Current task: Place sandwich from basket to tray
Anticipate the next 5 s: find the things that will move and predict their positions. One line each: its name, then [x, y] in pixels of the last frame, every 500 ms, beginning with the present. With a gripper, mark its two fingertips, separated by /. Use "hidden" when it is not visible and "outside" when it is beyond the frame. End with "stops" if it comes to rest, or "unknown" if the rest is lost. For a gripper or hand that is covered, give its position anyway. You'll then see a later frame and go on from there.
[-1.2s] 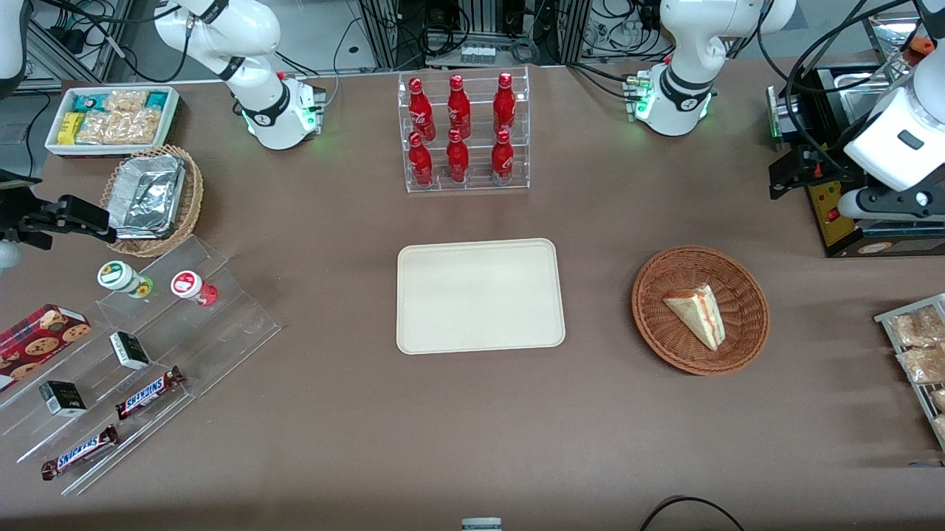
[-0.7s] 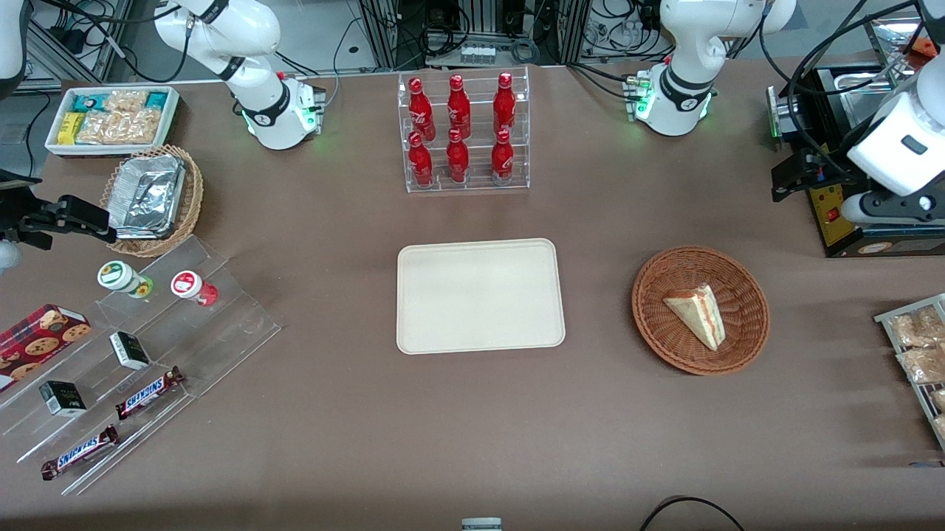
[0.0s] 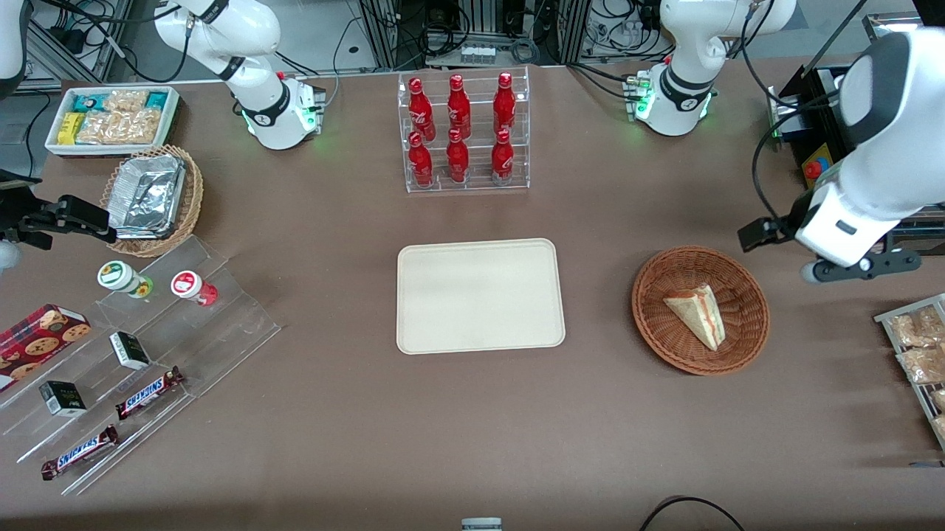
triangular sandwich: [698, 314] [698, 314] [698, 314] [698, 314] [699, 315] [699, 317] [700, 318] [704, 312] [670, 303] [584, 291] [509, 281]
gripper: [747, 247]/[802, 238] [719, 287]/[761, 268] [707, 296]/[744, 275] [695, 300]/[730, 280] [688, 309]/[722, 290] [687, 308]/[717, 291] [695, 306]/[705, 299] [710, 297]/[717, 293] [676, 279]/[684, 276] [573, 256]/[581, 255] [493, 255]/[500, 255]

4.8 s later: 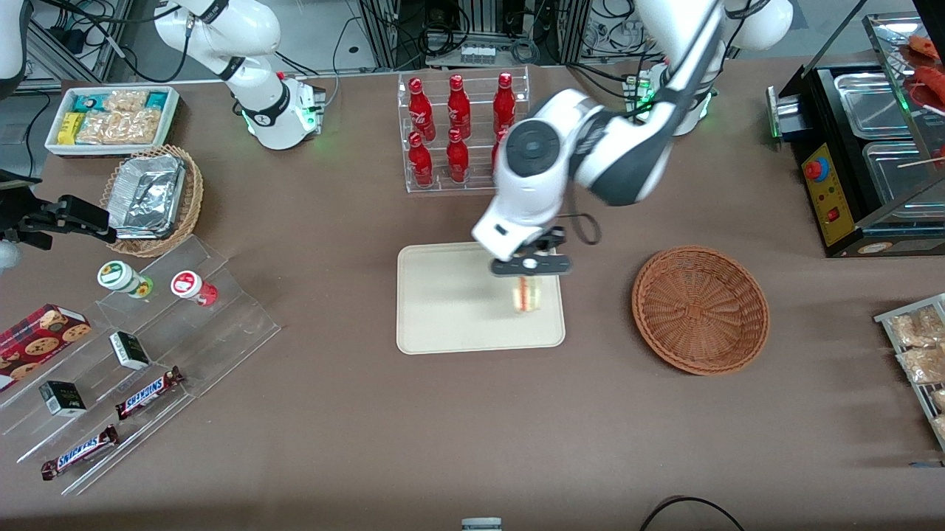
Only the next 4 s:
triangular sandwich: [524, 282] [483, 279] [477, 283] stops
gripper: [519, 255]/[526, 255] [481, 259]/[488, 259] [476, 266]/[483, 266] [471, 265]/[483, 266] [461, 269]/[502, 266] [527, 248]/[576, 233] [652, 209]/[710, 192] [730, 190]/[792, 180] [779, 187]/[841, 181]

